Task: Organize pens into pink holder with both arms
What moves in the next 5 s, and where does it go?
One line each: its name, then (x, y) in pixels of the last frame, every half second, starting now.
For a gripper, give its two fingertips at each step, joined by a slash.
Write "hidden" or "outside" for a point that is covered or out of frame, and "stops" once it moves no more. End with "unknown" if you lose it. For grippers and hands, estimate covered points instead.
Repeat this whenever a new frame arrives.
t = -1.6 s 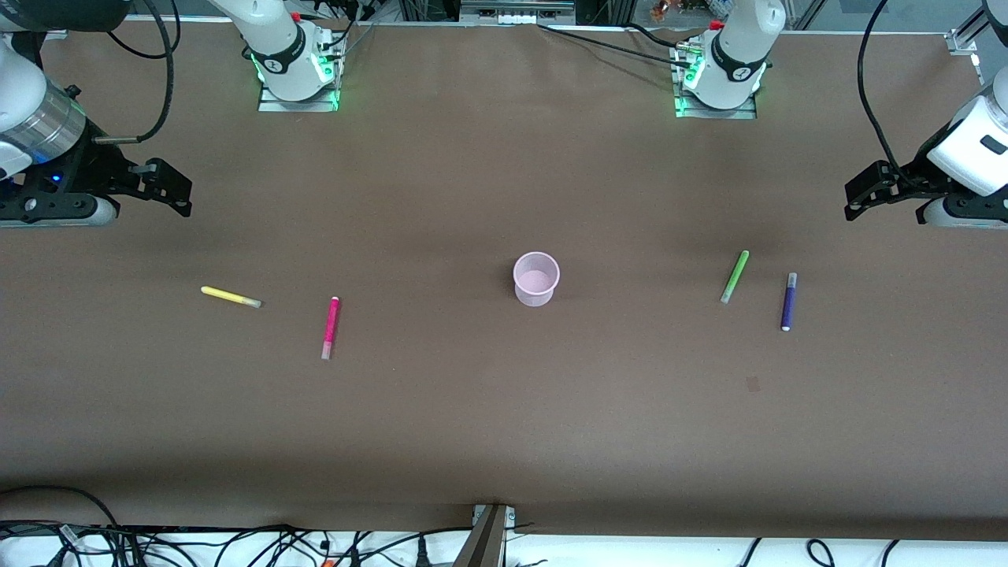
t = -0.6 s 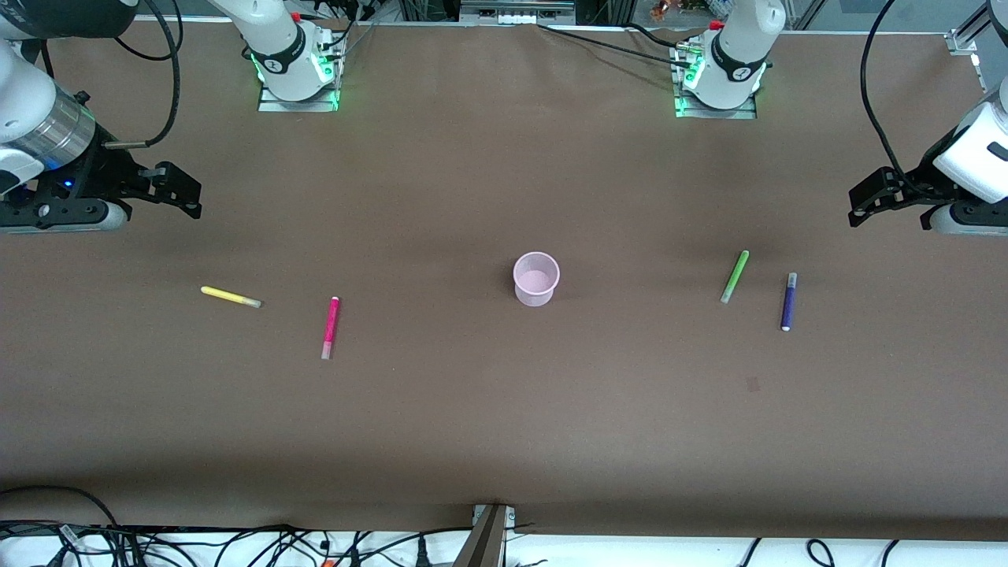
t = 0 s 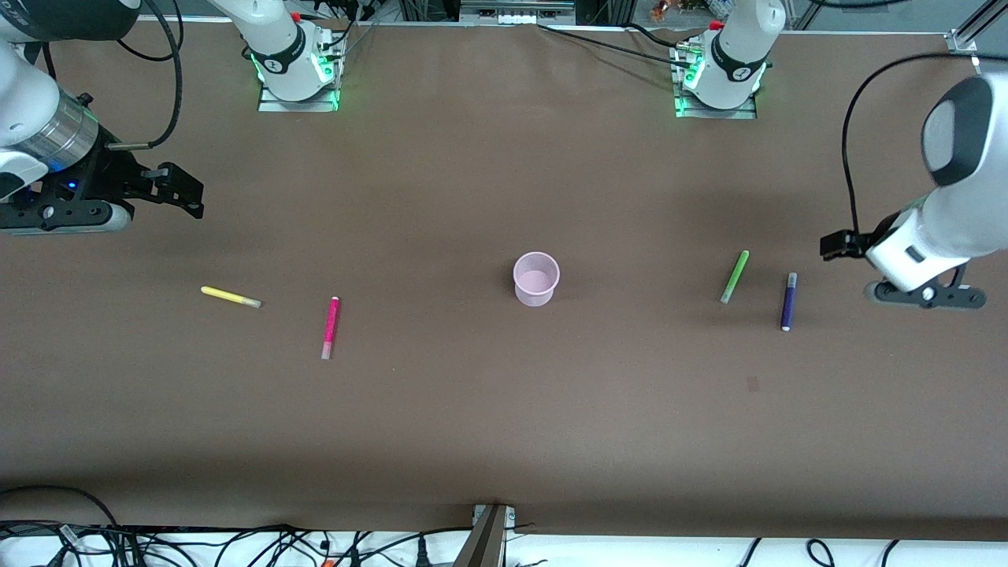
purple pen: (789, 301) (789, 301) (789, 301) (789, 301) (791, 301) hidden hidden hidden (529, 281) stops
robot's left gripper: (827, 253)/(886, 258) (803, 305)/(852, 316) (780, 316)/(821, 330) (775, 320)/(798, 329) (781, 322)/(788, 326) (769, 316)/(777, 320) (687, 289)/(694, 295) (558, 290)/(565, 297) (516, 284)/(522, 291) (517, 287)/(524, 293) (510, 275)/(537, 304)
robot's right gripper: (135, 215)/(198, 214) (140, 215)/(203, 213) (143, 215)/(206, 212) (143, 215)/(206, 212) (149, 215)/(212, 211) (167, 215)/(230, 209) (229, 267)/(284, 260) (236, 275)/(290, 267) (272, 292)/(319, 285) (294, 293)/(335, 290) (311, 291)/(343, 290)

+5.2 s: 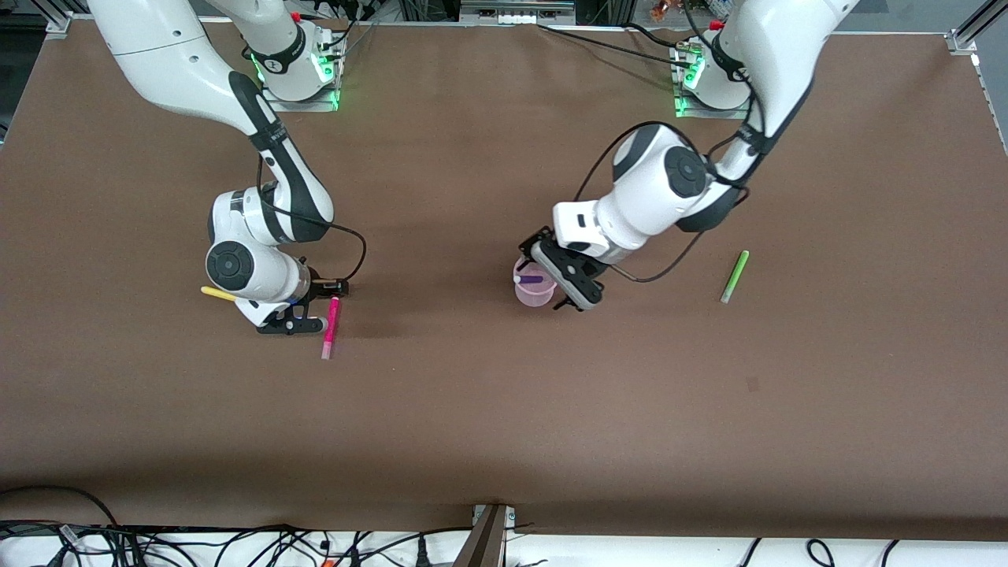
pink pen: (331, 328) (331, 328) (330, 328) (328, 327) (340, 320) (396, 293) (476, 264) (544, 251) (548, 261) (553, 270) (555, 277)
robot's left gripper: (521, 269)/(554, 304) (624, 242)/(662, 277) (751, 228)/(805, 257) (856, 230)/(929, 248) (870, 234)/(938, 236) (865, 217)/(932, 219) stops
robot's right gripper: (312, 293)/(341, 292) (313, 297)/(340, 297) (321, 299)/(341, 299) (327, 303)/(334, 303) (338, 291)/(346, 292) (401, 262)/(408, 265) (504, 223)/(509, 230) (571, 228)/(574, 235) (580, 243)/(583, 251) (583, 255)/(586, 262) (583, 259)/(585, 267)

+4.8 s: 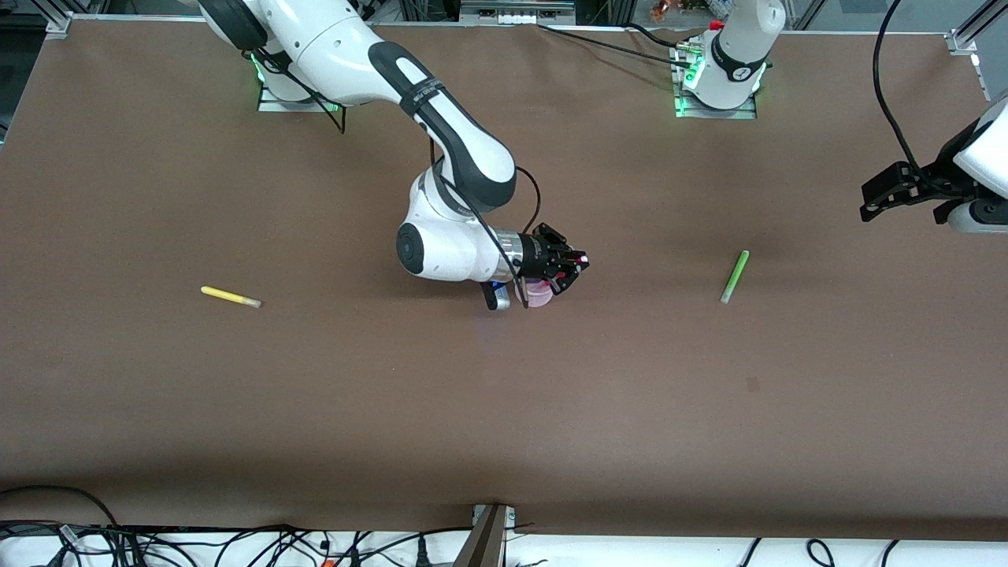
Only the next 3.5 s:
robot's right gripper: (582, 257)/(585, 265) (577, 265)/(580, 273) (573, 265)/(577, 277) (564, 259)/(574, 286) (515, 258)/(542, 290) (430, 269)/(467, 291) (318, 239)/(363, 246) (222, 196)/(276, 186)

